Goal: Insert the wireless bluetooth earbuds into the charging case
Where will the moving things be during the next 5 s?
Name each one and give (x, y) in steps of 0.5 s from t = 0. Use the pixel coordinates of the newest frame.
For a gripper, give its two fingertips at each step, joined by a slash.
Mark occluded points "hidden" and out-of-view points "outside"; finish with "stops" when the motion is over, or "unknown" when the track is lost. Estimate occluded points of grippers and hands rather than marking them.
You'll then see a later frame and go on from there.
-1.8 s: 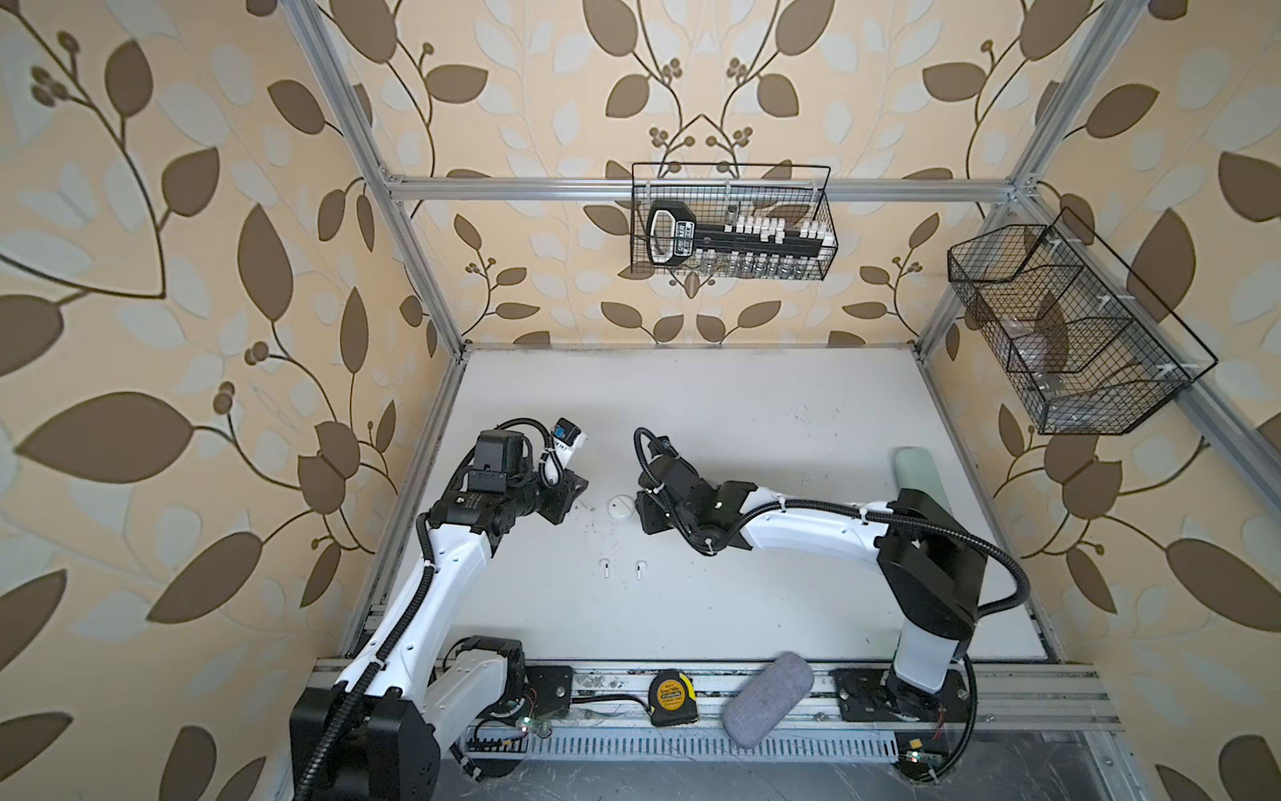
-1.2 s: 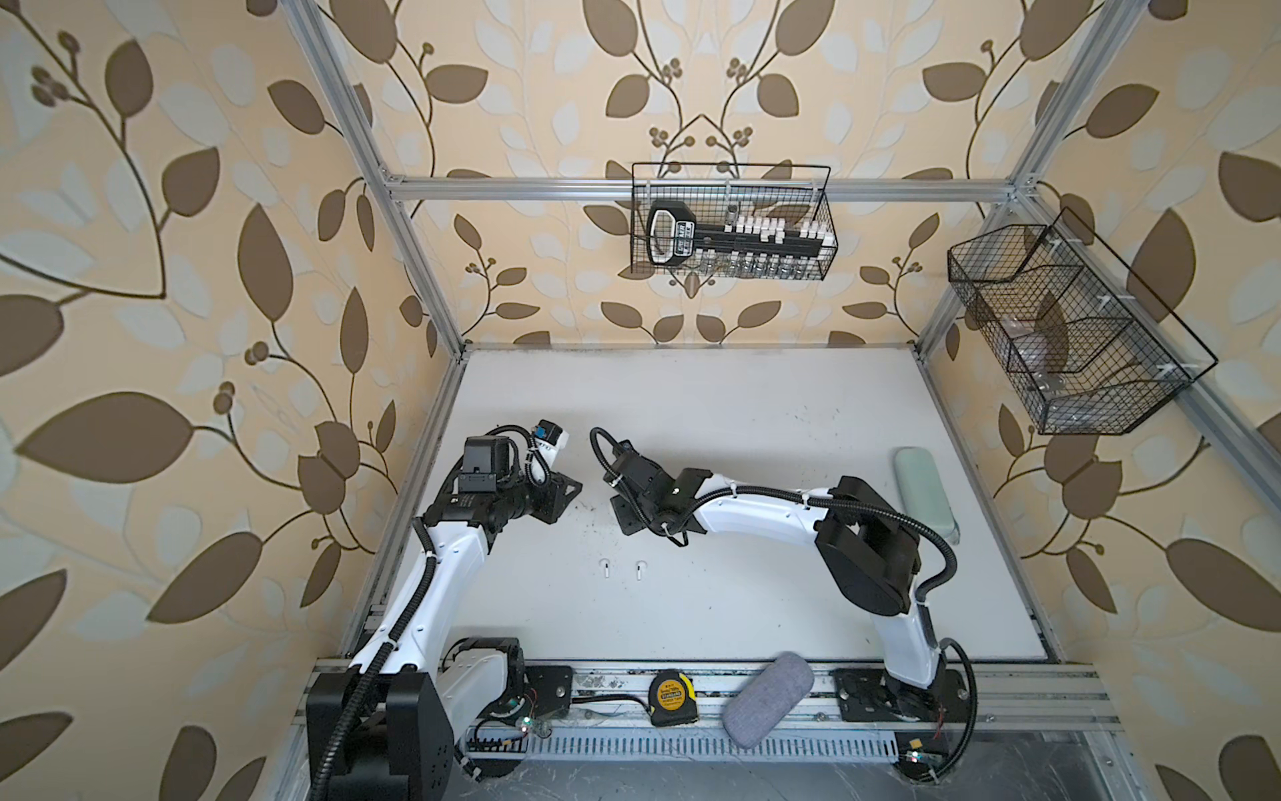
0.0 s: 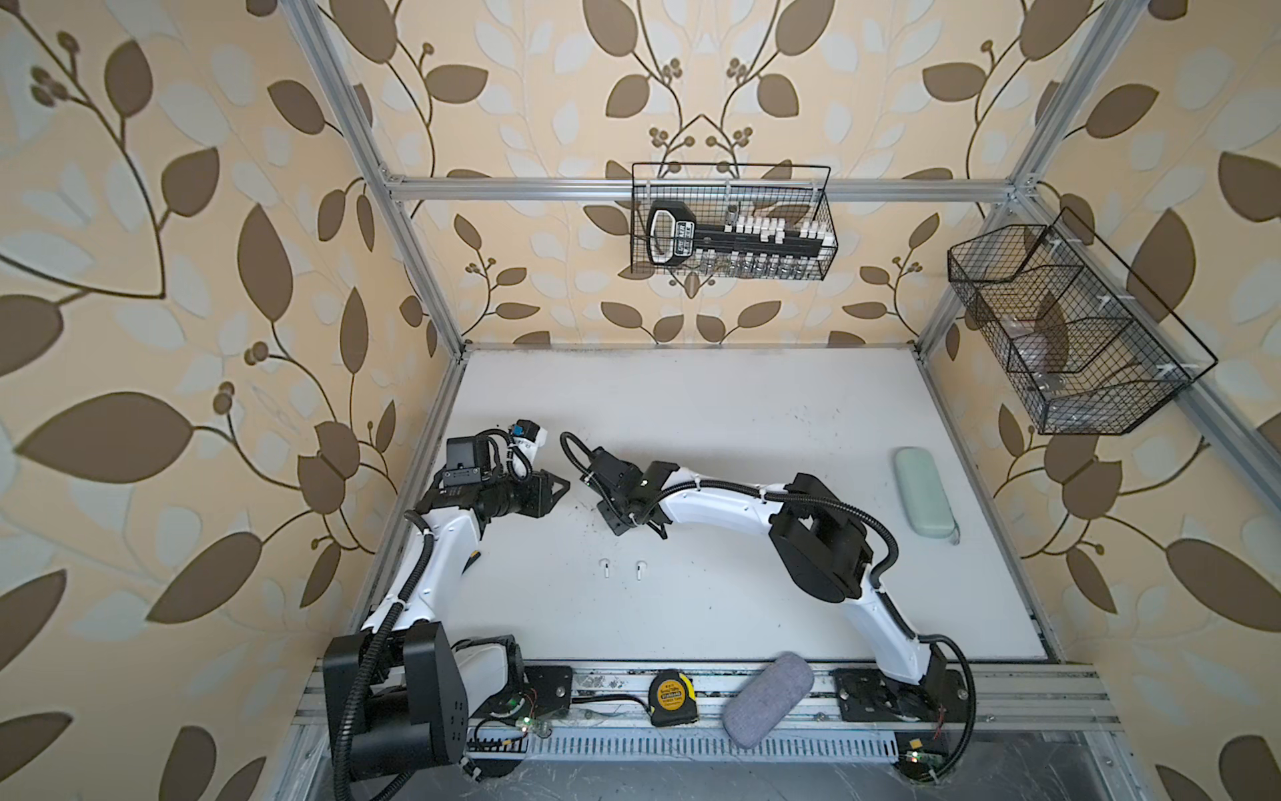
left gripper: (570, 487)/(564, 479) (572, 487)/(566, 479) (574, 488)/(568, 480) (580, 490)/(576, 482) (592, 483)/(589, 475) (617, 503)/(617, 495) (622, 512)/(622, 504) (624, 518)/(624, 510) stops
right gripper: (612, 519)/(624, 501) (612, 517)/(624, 501) (612, 517)/(624, 501) (629, 518)/(638, 502) (638, 517)/(648, 501) (629, 520)/(643, 506) (623, 524)/(639, 509) stops

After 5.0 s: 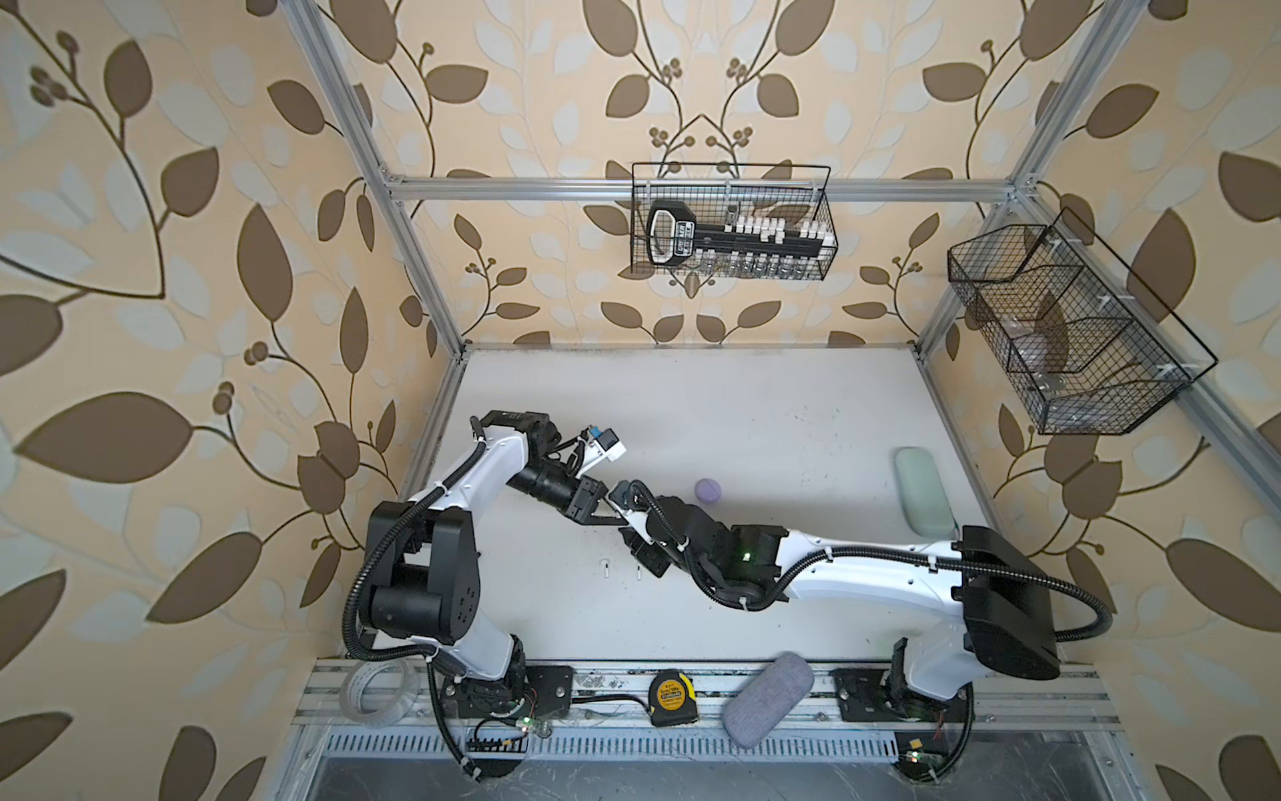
left gripper: (627, 525)/(628, 509) (627, 525)/(628, 509) (627, 525)/(628, 509) (627, 525)/(628, 509) (632, 522)/(632, 509) (639, 511)/(636, 501) (640, 505)/(635, 495) (644, 508)/(638, 498) (643, 523)/(635, 511) (647, 535)/(638, 523) (647, 542)/(640, 528)
right gripper: (621, 529)/(634, 511) (618, 527)/(634, 511) (618, 527)/(634, 511) (618, 527)/(634, 511) (638, 525)/(655, 505) (674, 510)/(691, 512) (682, 514)/(692, 511) (679, 515)/(689, 512) (672, 525)/(682, 521) (659, 535)/(667, 529) (653, 538)/(661, 532)

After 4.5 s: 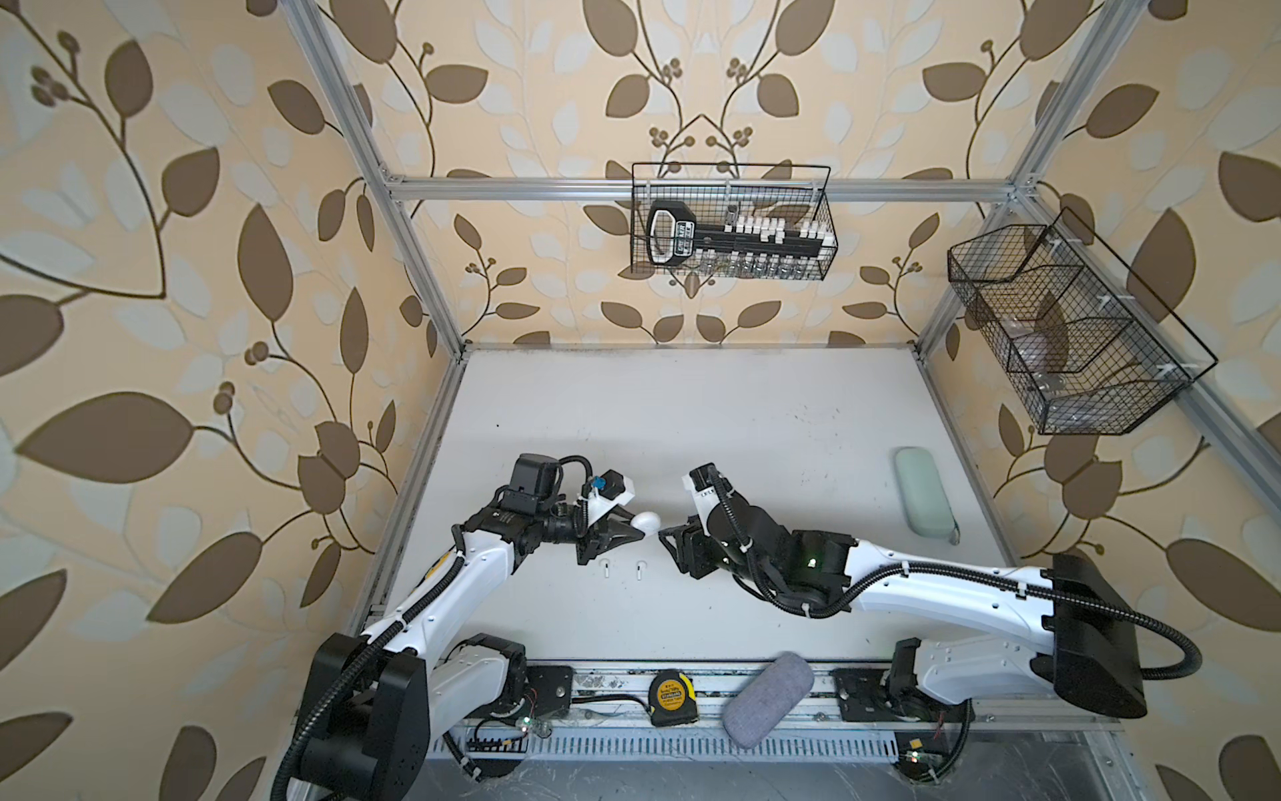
white round charging case: (647, 523) (648, 530) (647, 531) (647, 536) (647, 537) (648, 538) (648, 536) (648, 532) (648, 527) (643, 518) (625, 495)
left gripper: (647, 535)/(638, 523) (647, 542)/(640, 528) (647, 543)/(639, 529) (647, 546)/(638, 532) (647, 547)/(639, 533) (647, 548)/(640, 534) (647, 546)/(640, 532) (647, 543)/(640, 529) (648, 540)/(640, 526) (643, 533)/(635, 519) (625, 511)/(614, 496)
right gripper: (659, 535)/(667, 529) (653, 538)/(661, 532) (654, 532)/(662, 526) (654, 532)/(661, 526) (653, 537)/(659, 531) (650, 545)/(657, 539) (653, 542)/(661, 536) (660, 538)/(668, 532) (667, 533)/(675, 527) (664, 541)/(672, 534) (647, 558)/(654, 546)

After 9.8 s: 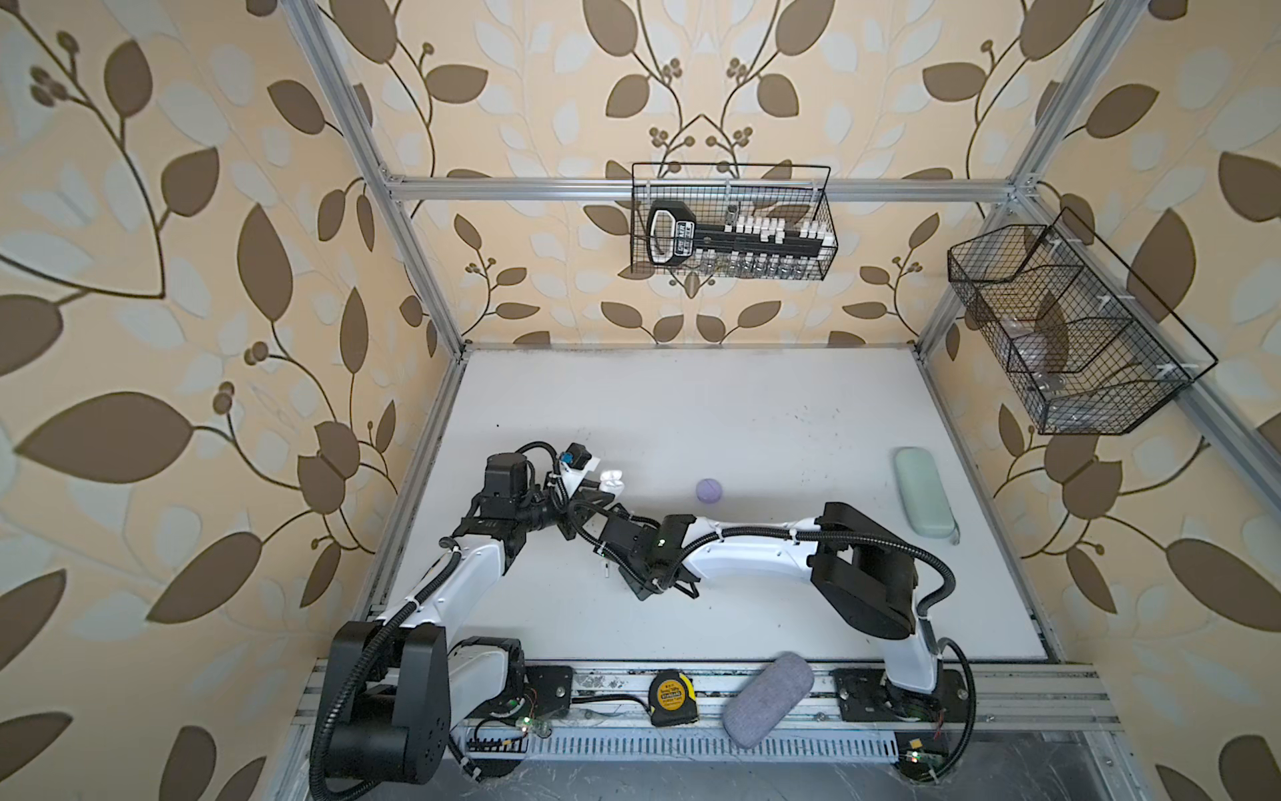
right gripper: (634, 575)/(644, 563) (634, 575)/(644, 563) (634, 575)/(644, 563) (635, 574)/(644, 563) (636, 572)/(644, 563) (637, 571)/(644, 564) (637, 571)/(643, 565) (637, 568)/(643, 562) (642, 556)/(647, 550) (653, 529)/(658, 523) (657, 499)/(662, 493)

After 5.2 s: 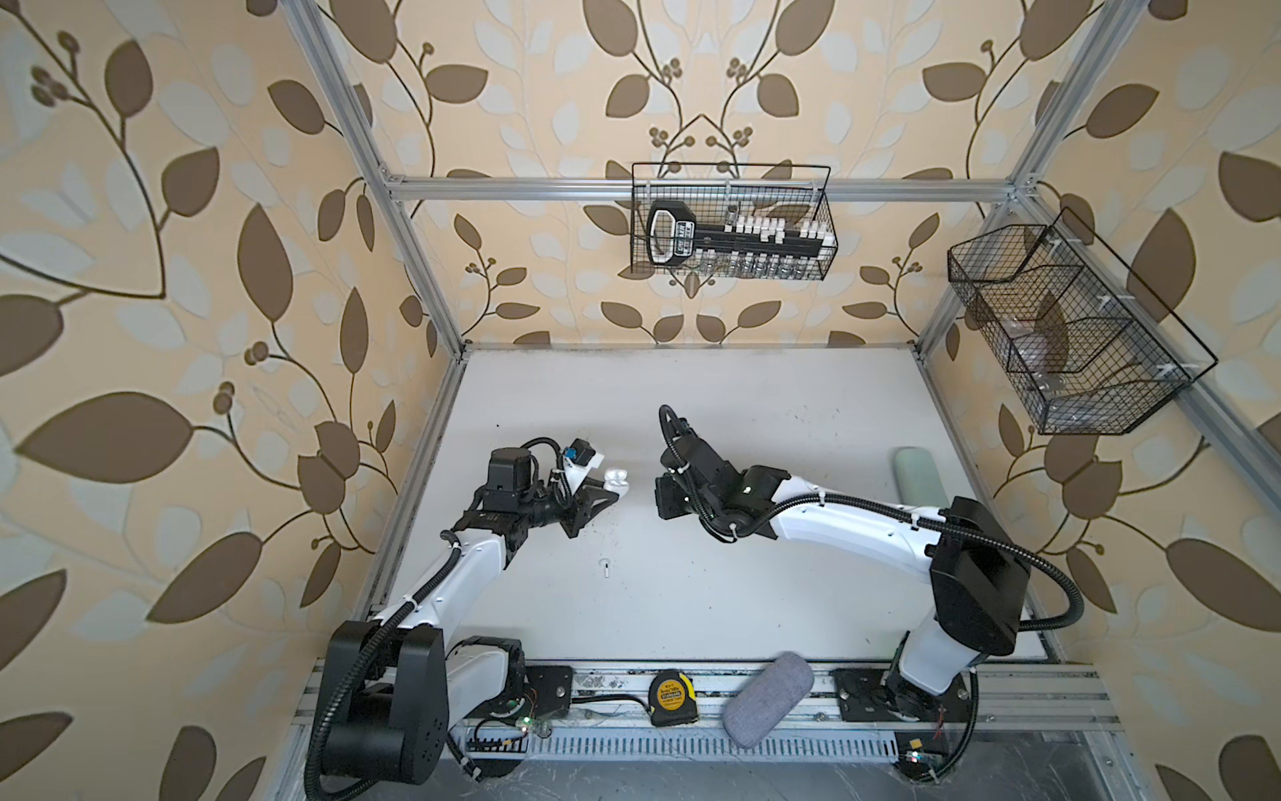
right gripper: (654, 485)/(659, 479) (639, 470)/(641, 464) (627, 467)/(629, 461) (622, 468)/(624, 462) (619, 471)/(621, 465) (617, 473)/(618, 467) (617, 471)/(618, 465) (617, 473)/(619, 467) (618, 477)/(621, 471) stops

